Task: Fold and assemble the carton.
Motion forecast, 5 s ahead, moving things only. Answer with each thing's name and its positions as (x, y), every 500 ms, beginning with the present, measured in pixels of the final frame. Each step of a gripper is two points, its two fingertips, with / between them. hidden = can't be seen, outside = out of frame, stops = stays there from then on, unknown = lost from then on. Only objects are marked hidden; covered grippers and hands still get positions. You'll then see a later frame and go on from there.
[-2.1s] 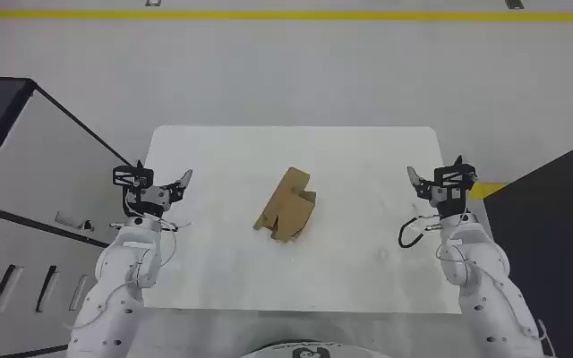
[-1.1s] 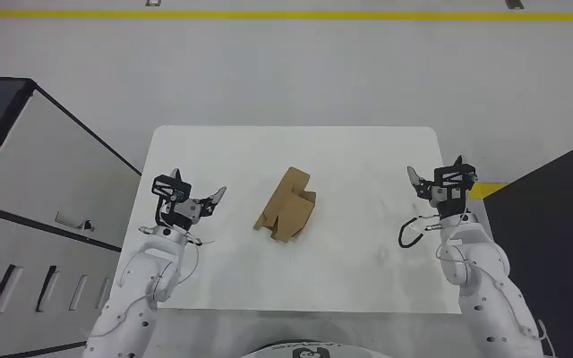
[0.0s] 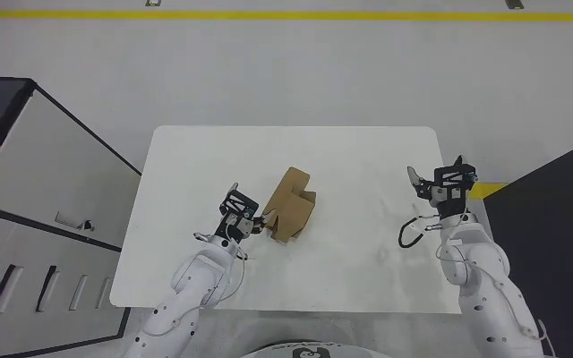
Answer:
robot's left gripper: (231, 184)/(276, 212) (231, 184)/(276, 212) (234, 182)/(279, 211) (237, 183)/(278, 213) (237, 190)/(268, 228) (243, 199)/(270, 239) (245, 199)/(272, 238) (253, 201)/(274, 232) (261, 206)/(276, 228) (267, 208)/(280, 228) (273, 212)/(279, 220)

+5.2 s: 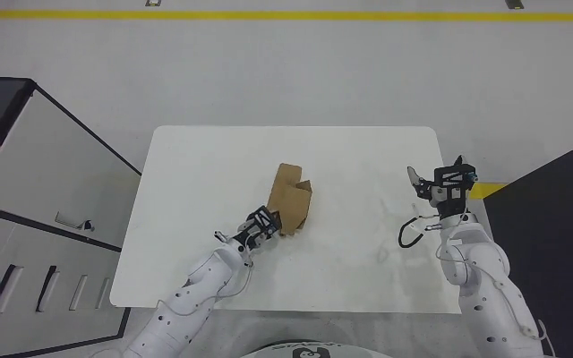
brown cardboard carton: (288, 201) (293, 205) (298, 208) (303, 212) (311, 218) (318, 224) (321, 227) (323, 229) (322, 226) (322, 226) (325, 235)
robot's left gripper: (274, 211)/(274, 212) (274, 206)/(275, 207) (277, 206)/(277, 207) (279, 205)/(279, 206) (291, 215)/(291, 215) (297, 218)/(298, 218) (300, 217)/(300, 218) (301, 218)/(301, 219) (299, 218)/(299, 218) (297, 214)/(297, 215) (302, 225)/(302, 225)
robot's right gripper: (403, 169)/(462, 160) (403, 169)/(462, 160) (388, 184)/(434, 163) (381, 203)/(413, 176) (381, 214)/(380, 198) (386, 210)/(363, 213) (379, 213)/(357, 214) (372, 216)/(352, 219) (368, 217)/(349, 221) (366, 224)/(348, 229) (356, 231)/(344, 233)

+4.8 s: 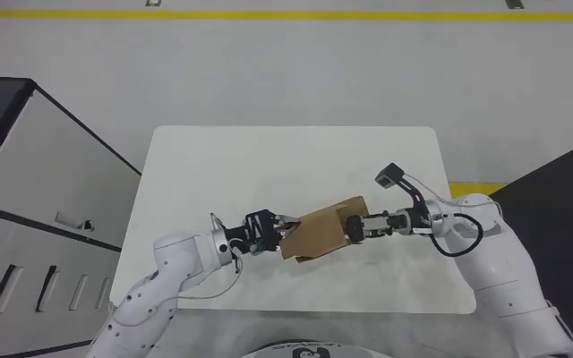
brown cardboard carton: (324, 230) (326, 239) (327, 241) (329, 240) (331, 240) (334, 237) (340, 229) (346, 221) (349, 214) (348, 209) (345, 207)
robot's left gripper: (299, 220)/(300, 220) (303, 229)/(303, 229) (305, 229)/(305, 230) (307, 225)/(308, 226) (308, 227)/(308, 228) (307, 219)/(311, 235) (276, 185)/(298, 246) (274, 182)/(298, 244) (274, 183)/(298, 237) (302, 213)/(302, 213) (316, 216)/(317, 216)
robot's right gripper: (363, 226)/(347, 231) (345, 239)/(339, 238) (341, 244)/(338, 241) (341, 242)/(339, 240) (338, 244)/(336, 242) (340, 241)/(340, 241) (352, 225)/(352, 225) (360, 218)/(359, 218) (362, 210)/(361, 210) (359, 206)/(359, 206) (357, 206)/(357, 206)

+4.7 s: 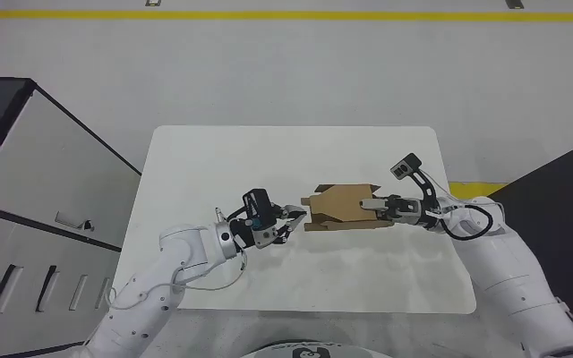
brown cardboard carton: (346, 208) (344, 206) (343, 206) (343, 206) (343, 206) (341, 207) (347, 206) (348, 213) (347, 217) (345, 221) (343, 227)
robot's left gripper: (306, 212)/(307, 212) (322, 219)/(322, 220) (319, 218)/(319, 219) (320, 220)/(320, 220) (327, 228)/(327, 229) (340, 233)/(340, 234) (321, 215)/(321, 216) (316, 210)/(316, 211) (315, 207)/(315, 207) (310, 206)/(311, 206) (310, 206)/(310, 206)
robot's right gripper: (358, 206)/(358, 206) (356, 203)/(355, 203) (354, 203)/(354, 203) (353, 206)/(353, 207) (352, 201)/(352, 202) (349, 203)/(349, 203) (360, 205)/(360, 205) (361, 212)/(361, 212) (353, 223)/(353, 223) stops

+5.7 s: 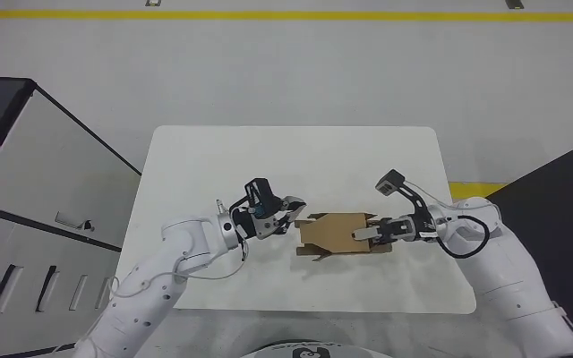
brown cardboard carton: (341, 234) (343, 234) (341, 232) (342, 231) (341, 233) (340, 236) (338, 242) (346, 229) (350, 224) (353, 219) (352, 218)
robot's left gripper: (306, 203)/(306, 204) (303, 204)/(303, 204) (307, 211)/(307, 211) (304, 207)/(304, 207) (309, 213)/(310, 214) (308, 209)/(309, 210) (317, 214)/(318, 215) (302, 201)/(303, 201) (296, 200)/(297, 200) (284, 200)/(285, 201) (308, 215)/(308, 216)
robot's right gripper: (351, 238)/(351, 238) (352, 237)/(352, 238) (352, 236)/(352, 236) (351, 238)/(350, 238) (352, 235)/(352, 235) (351, 241)/(351, 241) (348, 247)/(348, 247) (357, 234)/(357, 234) (359, 229)/(359, 229) (369, 224)/(368, 224) (367, 222)/(367, 223)

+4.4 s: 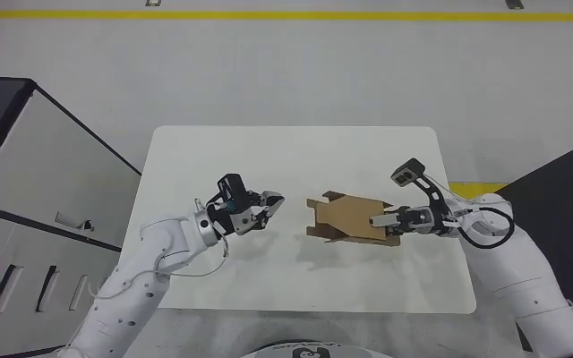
robot's left gripper: (284, 198)/(284, 198) (304, 214)/(304, 214) (317, 217)/(317, 218) (323, 222)/(323, 222) (331, 229)/(331, 230) (333, 229)/(333, 230) (321, 215)/(321, 216) (319, 220)/(320, 220) (334, 231)/(334, 232) (338, 234)/(338, 234) (325, 219)/(325, 220)
robot's right gripper: (368, 224)/(367, 225) (368, 222)/(367, 222) (366, 223)/(366, 223) (363, 225)/(363, 225) (360, 228)/(360, 228) (357, 230)/(357, 230) (365, 221)/(365, 222) (368, 219)/(368, 219) (364, 224)/(363, 224) (360, 226)/(360, 226) (367, 219)/(366, 219)

